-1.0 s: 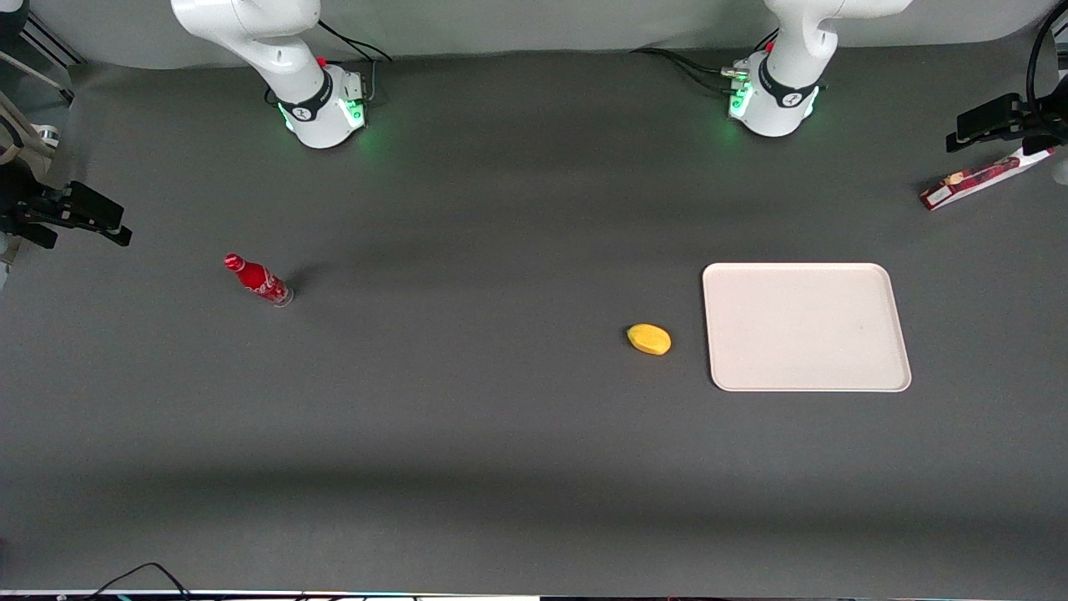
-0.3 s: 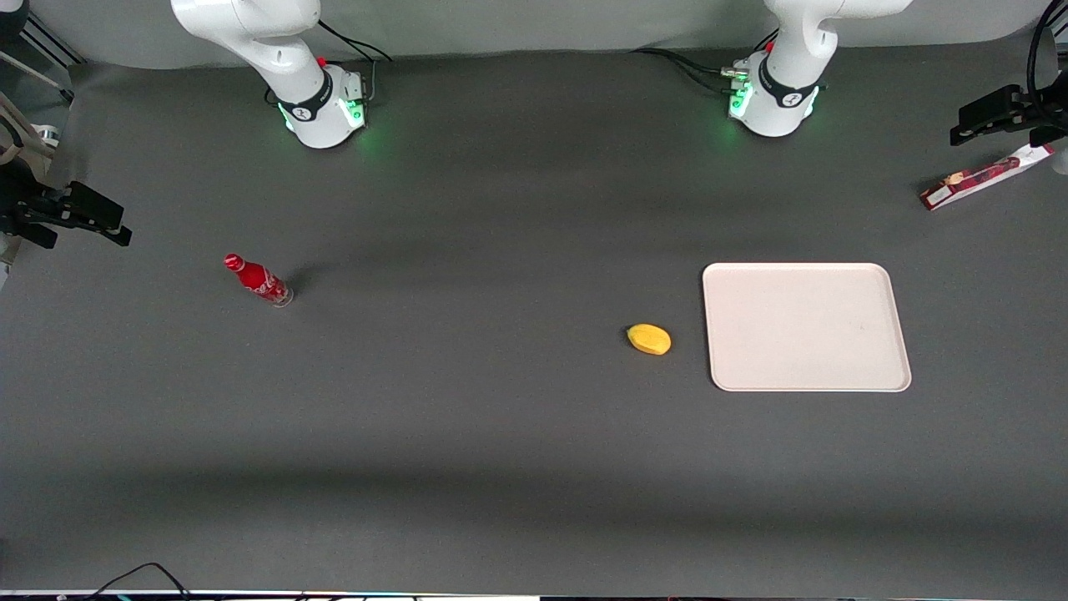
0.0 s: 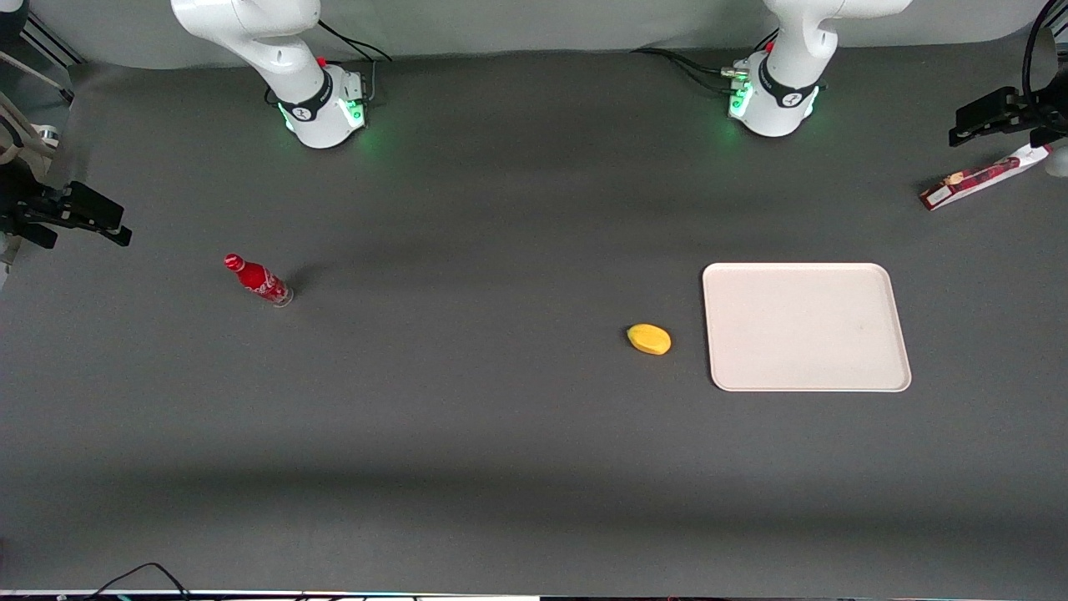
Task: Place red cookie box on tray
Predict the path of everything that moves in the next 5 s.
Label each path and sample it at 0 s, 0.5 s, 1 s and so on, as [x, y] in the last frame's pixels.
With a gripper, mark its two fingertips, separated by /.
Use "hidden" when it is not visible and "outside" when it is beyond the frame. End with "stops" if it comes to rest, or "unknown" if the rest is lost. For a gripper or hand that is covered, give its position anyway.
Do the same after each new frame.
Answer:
red cookie box: [988, 175] [988, 175] [988, 175] [988, 175] [988, 175] [988, 175] [986, 176] [1021, 185] [1040, 200] [1039, 218] [995, 262]
right gripper: [950, 139]/[958, 112] outside outside [1048, 180]/[1020, 139] [1029, 177]/[1000, 139] [998, 179]/[975, 150] [990, 179]/[977, 162] outside outside outside outside

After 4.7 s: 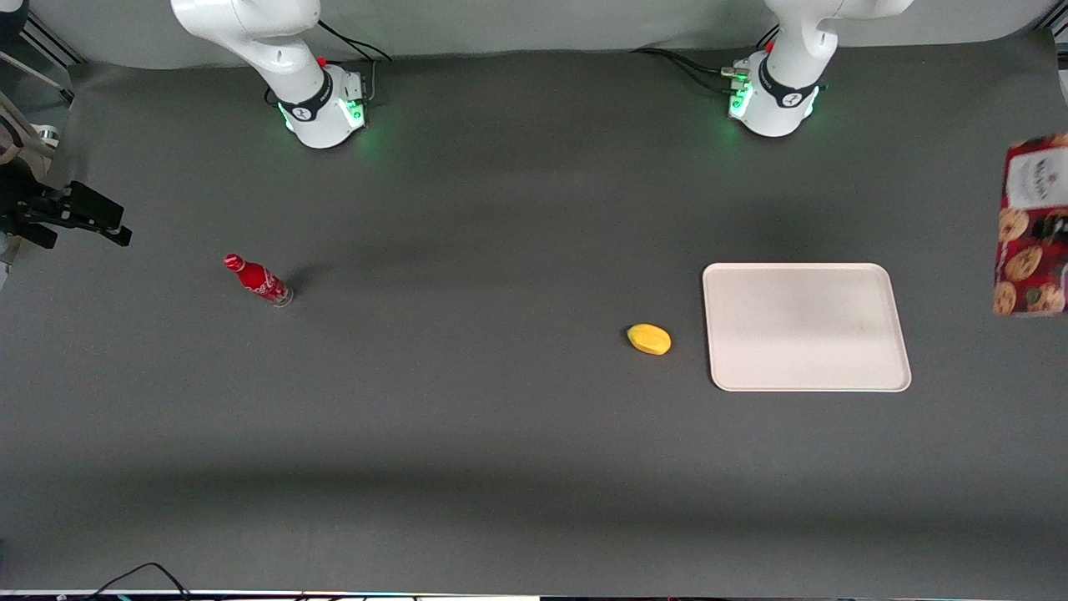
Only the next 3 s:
red cookie box: [1038, 225] [962, 290] [907, 330] [891, 322] stops
right gripper: outside outside [905, 338]/[905, 330] [891, 326]/[891, 317] [905, 309]/[905, 302] [920, 204]/[925, 188] [910, 130]/[916, 105]

